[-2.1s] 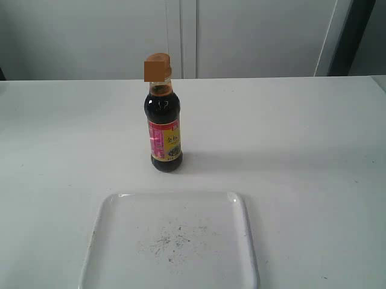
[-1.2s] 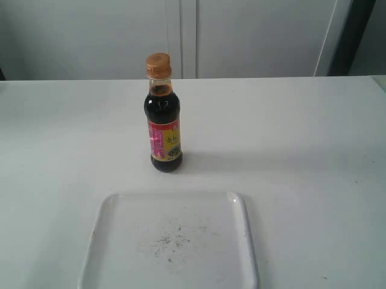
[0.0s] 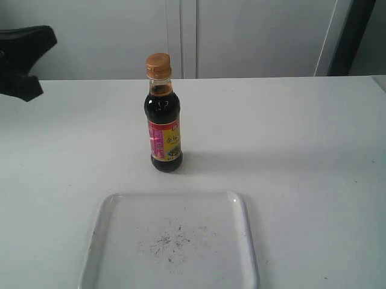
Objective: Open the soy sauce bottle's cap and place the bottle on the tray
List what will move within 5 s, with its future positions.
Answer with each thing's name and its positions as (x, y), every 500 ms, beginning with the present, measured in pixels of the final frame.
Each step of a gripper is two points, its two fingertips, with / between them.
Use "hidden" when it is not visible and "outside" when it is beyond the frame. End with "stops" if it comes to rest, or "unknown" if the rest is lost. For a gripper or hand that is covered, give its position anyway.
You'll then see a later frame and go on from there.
robot's left gripper: (52, 30)/(54, 31) (121, 28)/(131, 33) (153, 30)/(193, 51) (155, 63)/(192, 77) (158, 87)/(193, 102) (161, 106)/(194, 122) (164, 112)/(187, 123) (169, 114)/(191, 128) stops

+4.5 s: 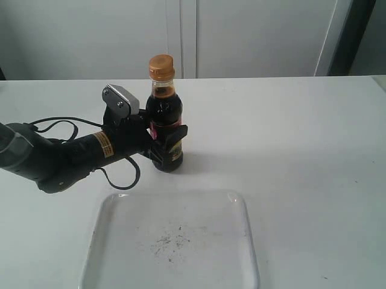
robot's right gripper: outside outside outside (248, 11)/(248, 11) (202, 42)/(202, 42) (181, 56)/(181, 56) (171, 64)/(171, 64) (164, 55)/(164, 55) (146, 51)/(146, 51) (162, 18)/(162, 18) (211, 33)/(211, 33)

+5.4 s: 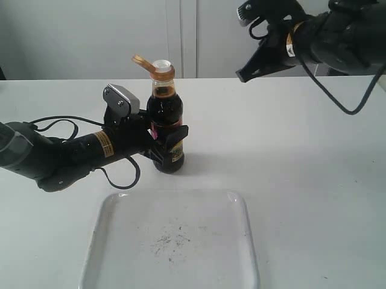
soy sauce bottle with orange flip cap: (165, 117) (165, 117) (165, 117) (164, 116) (155, 107) (147, 98) (163, 127) (179, 157) (179, 168) (176, 174) (173, 181)
robot's left gripper: (170, 115)/(192, 129) (170, 116)/(192, 129) (171, 116)/(192, 129) (171, 114)/(192, 129) (163, 104)/(186, 123) (153, 92)/(178, 113) (146, 109)/(170, 131) (195, 140)/(219, 172) (183, 169)/(205, 204) (180, 170)/(202, 204) (177, 173)/(200, 203)
robot's right gripper: (260, 51)/(260, 51) (302, 74)/(302, 74) (331, 85)/(331, 85) (356, 95)/(356, 95) (357, 113)/(358, 113) (366, 92)/(366, 92) (343, 103)/(343, 103) (338, 112)/(338, 112) stops

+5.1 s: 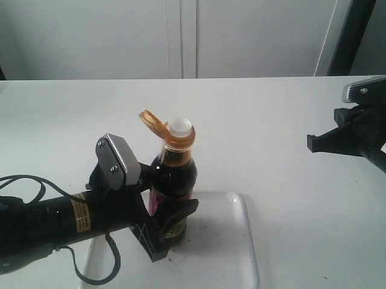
soy sauce bottle with orange flip cap: (172, 182) (168, 181) (165, 180) (163, 180) (161, 179) stops
robot's left gripper: (178, 174)/(201, 203) (178, 174)/(202, 204) (175, 167)/(208, 208) (175, 166)/(208, 209) (163, 160)/(197, 198) (166, 163)/(198, 203) (161, 146)/(196, 189) (145, 107)/(186, 151) (125, 40)/(173, 74) (132, 29)/(136, 32) (71, 42)/(74, 43)

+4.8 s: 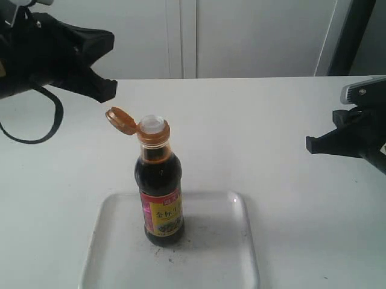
robot's left gripper: (108, 32)/(111, 33) (27, 58)/(30, 59) outside (13, 186)/(16, 187) outside outside outside outside outside outside outside
robot's right gripper: (336, 116)/(336, 116) (336, 116)/(336, 116) (326, 133)/(326, 132) (315, 173)/(315, 173) (316, 168)/(316, 168) (368, 119)/(368, 119) outside outside outside stops

